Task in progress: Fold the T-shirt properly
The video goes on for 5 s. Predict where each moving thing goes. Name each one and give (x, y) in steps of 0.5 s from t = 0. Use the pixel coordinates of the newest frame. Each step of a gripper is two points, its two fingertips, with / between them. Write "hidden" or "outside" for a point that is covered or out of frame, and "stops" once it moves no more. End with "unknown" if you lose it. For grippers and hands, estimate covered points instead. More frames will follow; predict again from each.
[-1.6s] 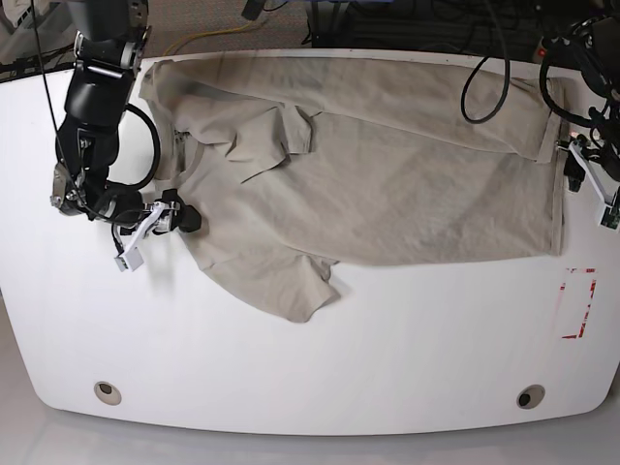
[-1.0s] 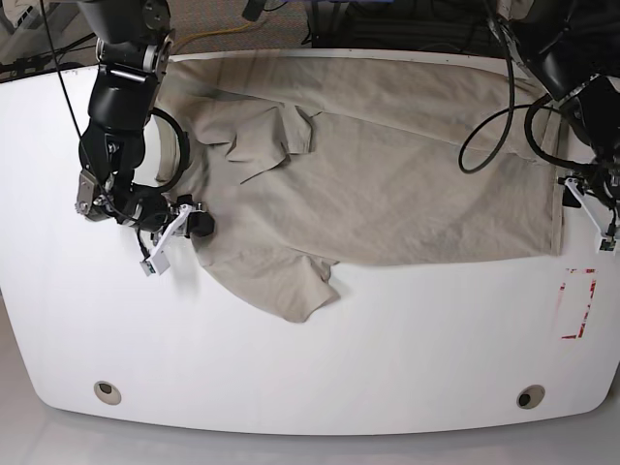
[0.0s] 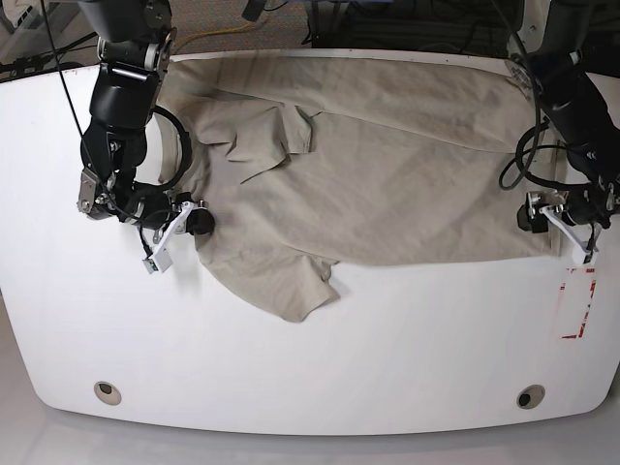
beige T-shirt: (351, 169) (351, 168) (352, 168) (351, 196) (346, 266) (340, 291) (333, 286) (326, 280) (318, 240) (318, 211) (323, 216)
robot's left gripper: (561, 222)/(523, 226) (534, 223)/(533, 223) (534, 220)/(533, 220) (537, 219)/(536, 219) (555, 282)/(554, 282) (616, 410)/(614, 410) outside/(618, 443) (560, 322)/(558, 322) (528, 191)/(527, 190) (528, 156)/(527, 155) (532, 170)/(531, 169)
robot's right gripper: (208, 227)/(205, 227) (208, 227)/(205, 227) (205, 224)/(204, 225) (206, 219)/(205, 219) (158, 300)/(157, 300) (95, 447)/(94, 447) (71, 463)/outside (99, 309)/(97, 309) (112, 206)/(111, 207) (126, 147)/(125, 147) (126, 157)/(125, 157)

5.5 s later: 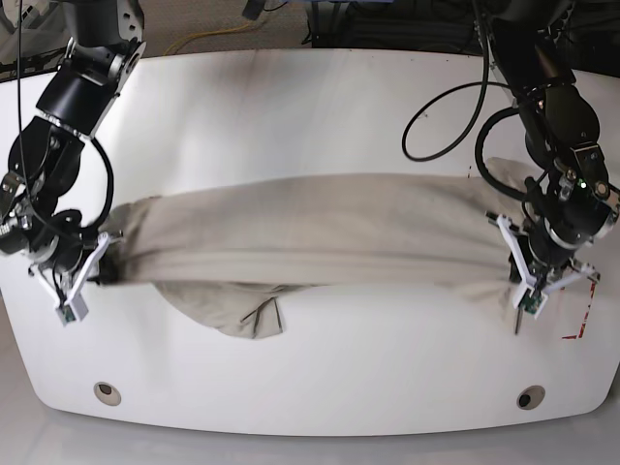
beige T-shirt: (327, 240) (326, 273) (325, 305) (325, 306) (325, 260) (325, 214) (325, 187) (325, 187) (325, 188) (326, 192) (326, 194)
robot's left gripper: (516, 288)/(515, 288) (599, 450)/(598, 449) (602, 463)/(600, 463) (535, 304)/(534, 303) (516, 178)/(515, 178) (526, 150)/(524, 148) (551, 161)/(515, 130) (537, 168)/(497, 141) (540, 144)/(515, 129) (562, 166)/(539, 151) (590, 187)/(567, 173)
robot's right gripper: (110, 278)/(109, 278) (70, 427)/(68, 427) (65, 431)/(64, 432) (90, 272)/(89, 272) (108, 187)/(106, 188) (123, 136)/(117, 137) (106, 146)/(83, 152) (139, 147)/(117, 153) (173, 146)/(151, 149) (158, 148)/(137, 149) (159, 149)/(139, 151)

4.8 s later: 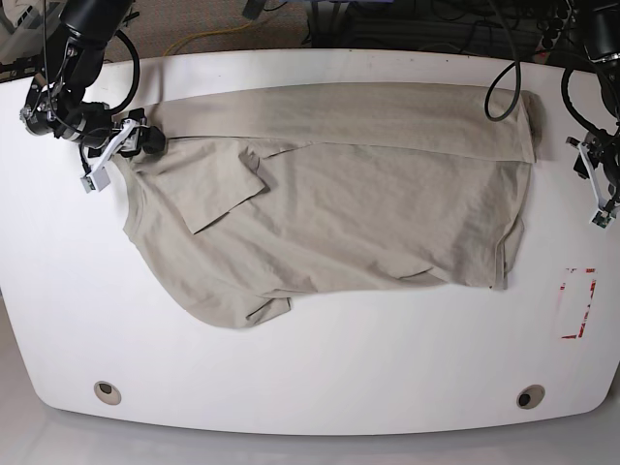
beige T-shirt: (326, 194) (326, 194) (327, 194) (330, 195) (331, 197) (331, 197) (331, 197) (331, 197) (331, 197) (331, 197) (334, 210)
robot's left gripper: (604, 194)/(580, 180) (539, 160)/(515, 142) (526, 127)/(504, 111) (568, 155)/(546, 137) (607, 172)/(586, 152) (547, 155)/(526, 135) (569, 133)/(548, 116) outside/(601, 178) (573, 187)/(551, 168) (533, 173)/(513, 153) (579, 206)/(558, 189)
robot's right gripper: (159, 149)/(138, 151) (159, 149)/(139, 151) (164, 151)/(144, 152) (165, 151)/(145, 152) (165, 151)/(145, 152) (166, 150)/(146, 151) (166, 151)/(146, 152) (166, 151)/(146, 152) (170, 152)/(150, 152) stops

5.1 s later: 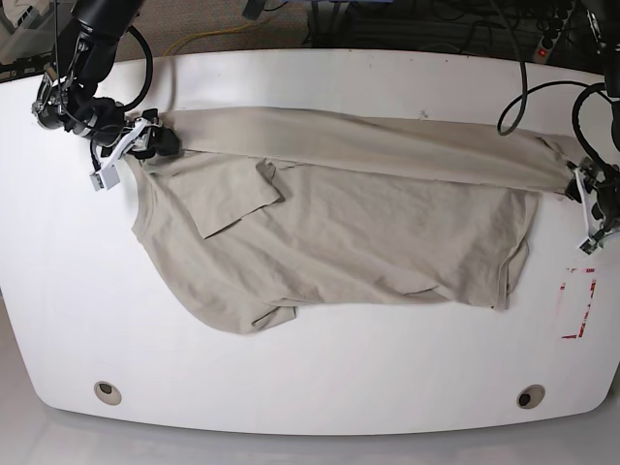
beige T-shirt: (334, 213) (335, 221) (335, 217) (334, 215) (334, 215) (334, 215) (334, 215) (333, 214) (331, 213) (330, 213) (330, 195)
robot's left gripper: (587, 215)/(566, 199) (600, 227)/(579, 212) (595, 206)/(576, 202) (606, 223)/(589, 224) (546, 213)/(527, 206) (568, 186)/(547, 176) (584, 174)/(561, 162) (592, 204)/(569, 190) (574, 196)/(542, 177) (563, 184)/(530, 166) (549, 149)/(532, 139)
robot's right gripper: (172, 151)/(152, 152) (173, 151)/(153, 151) (173, 151)/(153, 151) (173, 150)/(153, 151) (172, 150)/(153, 151) (172, 150)/(152, 151) (172, 150)/(152, 151) (165, 150)/(144, 153) (130, 126)/(108, 126) (138, 137)/(118, 134) (131, 125)/(129, 124)

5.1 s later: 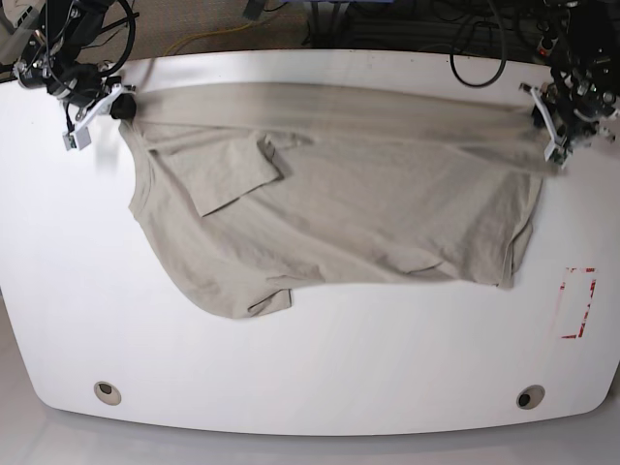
beige T-shirt: (330, 190) (329, 160) (329, 160) (329, 160) (329, 160) (329, 160) (329, 162) (329, 165) stops
robot's left gripper: (554, 133)/(537, 123) (553, 107)/(536, 96) (572, 135)/(538, 114) (576, 162)/(541, 141) (574, 155)/(540, 134) (562, 153)/(529, 131) (554, 152)/(521, 129) (552, 141)/(520, 119) (554, 149)/(521, 126) (527, 149)/(495, 125) (502, 130)/(477, 107)
robot's right gripper: (128, 115)/(127, 114) (129, 90)/(117, 91) (146, 137)/(116, 145) (208, 164)/(179, 181) (220, 166)/(193, 181) (209, 178)/(205, 181) (202, 200)/(201, 200) (202, 222)/(201, 223) (189, 212)/(166, 222) (183, 148)/(158, 159) (176, 146)/(154, 154)

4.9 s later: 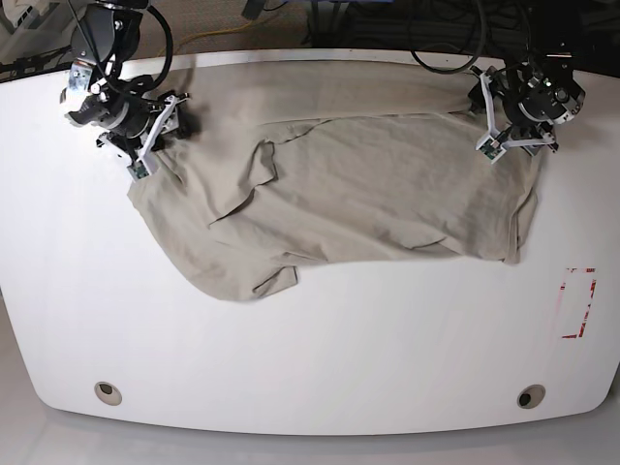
robot's left gripper: (502, 130)/(476, 107) (504, 131)/(478, 108) (516, 158)/(480, 132) (533, 184)/(494, 160) (552, 185)/(513, 164) (595, 222)/(547, 211) (558, 254)/(512, 250) (540, 263)/(502, 264) (521, 255)/(515, 255) (530, 265)/(529, 265) (540, 264)/(539, 264)
robot's right gripper: (184, 139)/(161, 147) (136, 147)/(113, 153) (136, 213)/(112, 221) (169, 276)/(147, 281) (204, 277)/(184, 279) (222, 278)/(216, 279) (232, 275)/(229, 276) (227, 272)/(225, 272) (225, 271)/(222, 271) (223, 270)/(220, 270) (202, 282)/(199, 283)

